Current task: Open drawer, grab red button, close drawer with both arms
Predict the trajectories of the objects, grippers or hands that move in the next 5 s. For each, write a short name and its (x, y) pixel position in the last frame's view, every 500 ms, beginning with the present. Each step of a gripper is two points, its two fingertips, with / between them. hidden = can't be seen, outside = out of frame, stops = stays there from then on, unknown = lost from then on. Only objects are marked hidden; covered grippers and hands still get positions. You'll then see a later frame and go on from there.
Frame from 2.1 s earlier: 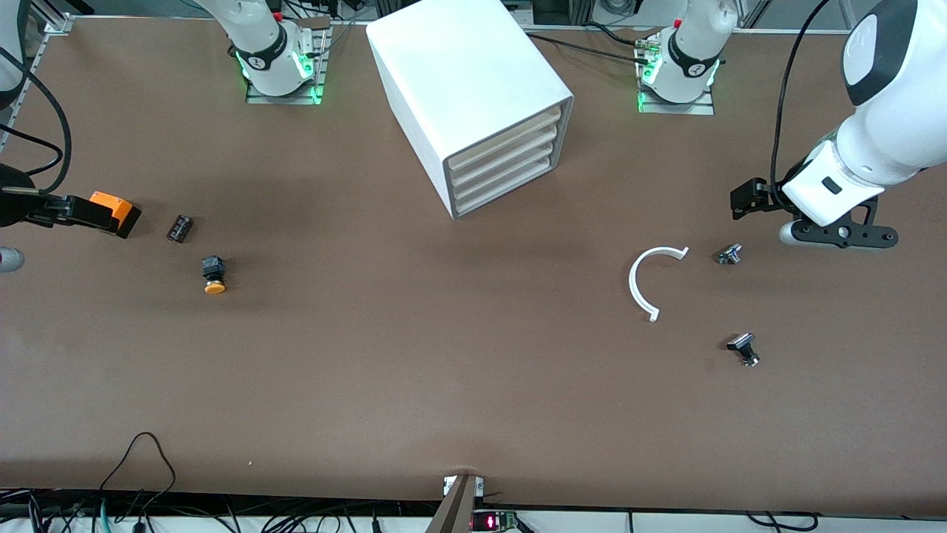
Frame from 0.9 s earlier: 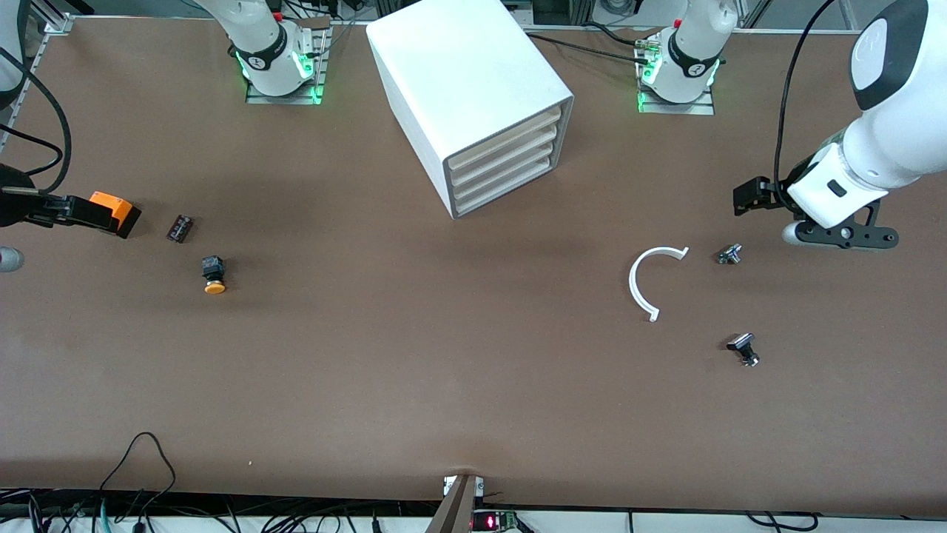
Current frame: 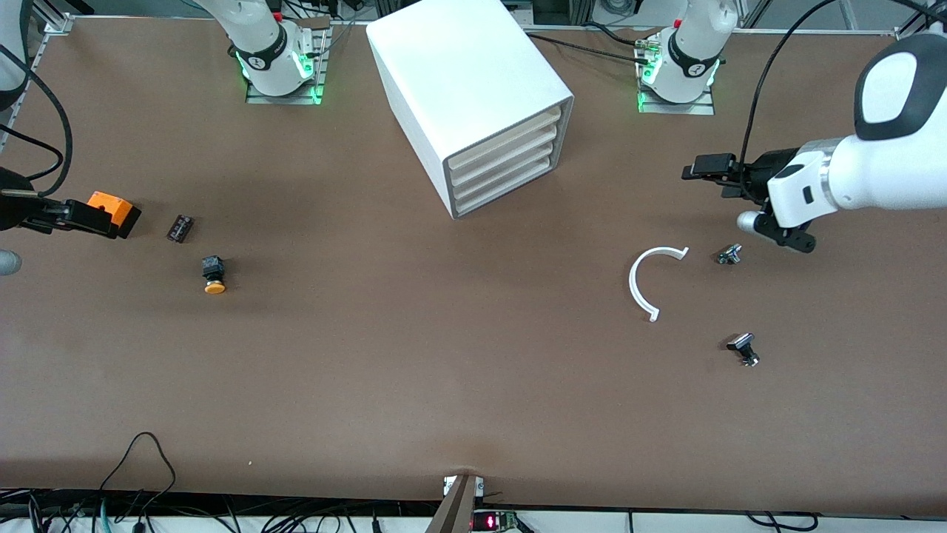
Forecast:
white drawer: (487, 120) (487, 120) (487, 120) (487, 120) (487, 120) (495, 135) (507, 159) (519, 182) stops
robot's left gripper: (685, 174)/(721, 191) (640, 175)/(664, 196) (586, 185)/(603, 202) (551, 171)/(566, 185) (533, 149)/(542, 158) (530, 141)/(534, 145) (551, 167)/(554, 171) (569, 209)/(574, 213) (577, 218)/(595, 233) (662, 248)/(689, 270) (758, 221)/(803, 247)
robot's right gripper: (54, 228)/(113, 233) (67, 230)/(126, 234) (92, 244)/(150, 247) (130, 246)/(188, 243) (130, 246)/(188, 243) (165, 268)/(218, 263) (186, 284)/(236, 279) (220, 290)/(269, 281) (310, 275)/(358, 254) (412, 230)/(453, 197) (454, 216)/(478, 173)

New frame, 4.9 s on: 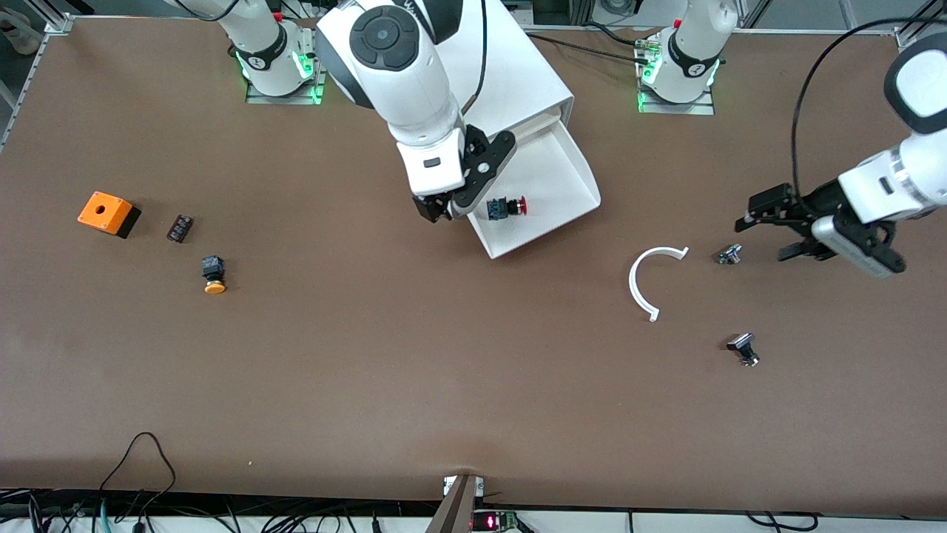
red push button: (506, 207) (506, 207) (506, 207) (506, 207) (506, 207) (506, 207) (505, 207) (505, 206) (482, 211) (409, 246) (358, 289)
robot's left gripper: (740, 228)/(780, 255) (809, 194)/(868, 206) (782, 197)/(840, 196) (787, 203)/(846, 202) (788, 205)/(848, 203) (789, 205)/(848, 203) (789, 205)/(848, 203) (784, 202)/(843, 201) (778, 199)/(837, 198) (768, 192)/(828, 193) (770, 191)/(830, 192)
robot's right gripper: (448, 216)/(478, 176) (475, 227)/(480, 182) (500, 214)/(493, 173) (500, 217)/(493, 176) (499, 225)/(493, 185) (498, 227)/(493, 190) (501, 220)/(497, 199) (500, 218)/(497, 200) (476, 216)/(475, 197) (392, 260)/(398, 240) (330, 297)/(342, 277)

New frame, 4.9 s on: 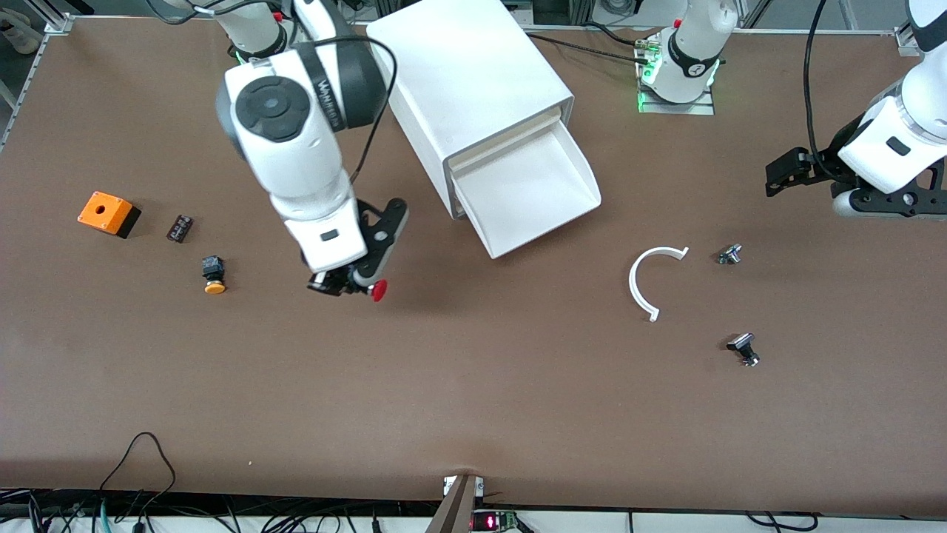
white drawer: (521, 185) (521, 185) (521, 185) (521, 185) (521, 185) (521, 185) (521, 185) (521, 185) (521, 185) (515, 173) (500, 146)
red push button: (364, 286) (335, 302) (306, 319) (284, 314) (265, 295) (247, 276) (240, 267) stops
robot's left gripper: (770, 191)/(830, 193) (779, 192)/(839, 192) (782, 203)/(842, 202) (764, 217)/(821, 217) (751, 230)/(805, 231) (691, 251)/(737, 242) (624, 269)/(664, 255) (584, 264)/(622, 248) (569, 260)/(605, 244) (542, 235)/(578, 222) (513, 197)/(550, 187)
robot's right gripper: (345, 291)/(356, 271) (292, 311)/(308, 292) (274, 321)/(293, 305) (271, 324)/(290, 314) (261, 292)/(280, 288) (222, 265)/(239, 264) (231, 259)/(248, 258) (222, 265)/(255, 266) (187, 269)/(231, 271) (128, 269)/(178, 273) (95, 244)/(146, 250)

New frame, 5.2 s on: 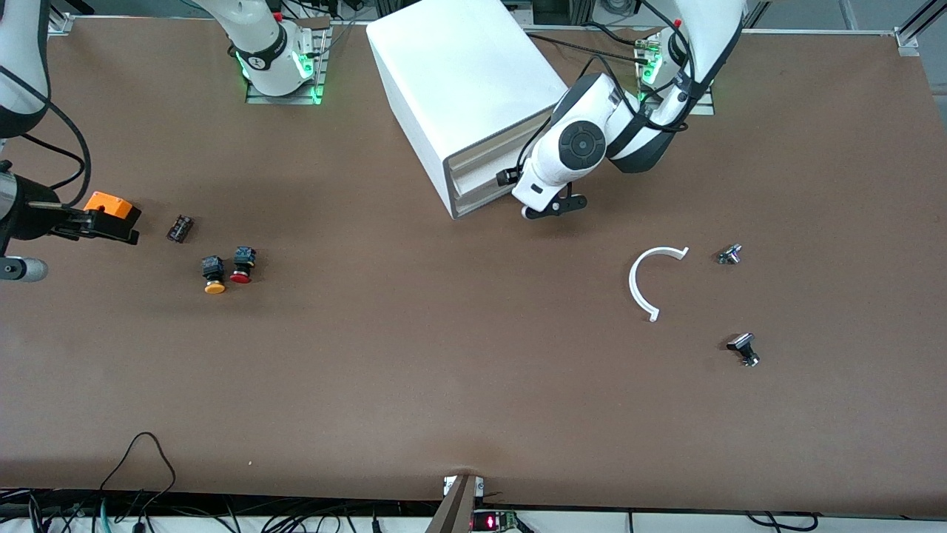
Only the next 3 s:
robot's left gripper: (508, 180)/(545, 171) (511, 173)/(549, 165) (577, 245)/(612, 226) (673, 231)/(715, 216) (776, 187)/(834, 185) (777, 189)/(836, 187) (777, 198)/(836, 197)
robot's right gripper: (80, 235)/(133, 239) (71, 230)/(125, 232) (53, 221)/(113, 223) (47, 202)/(107, 204) (50, 188)/(108, 190) (48, 188)/(107, 191) (55, 191)/(114, 193)

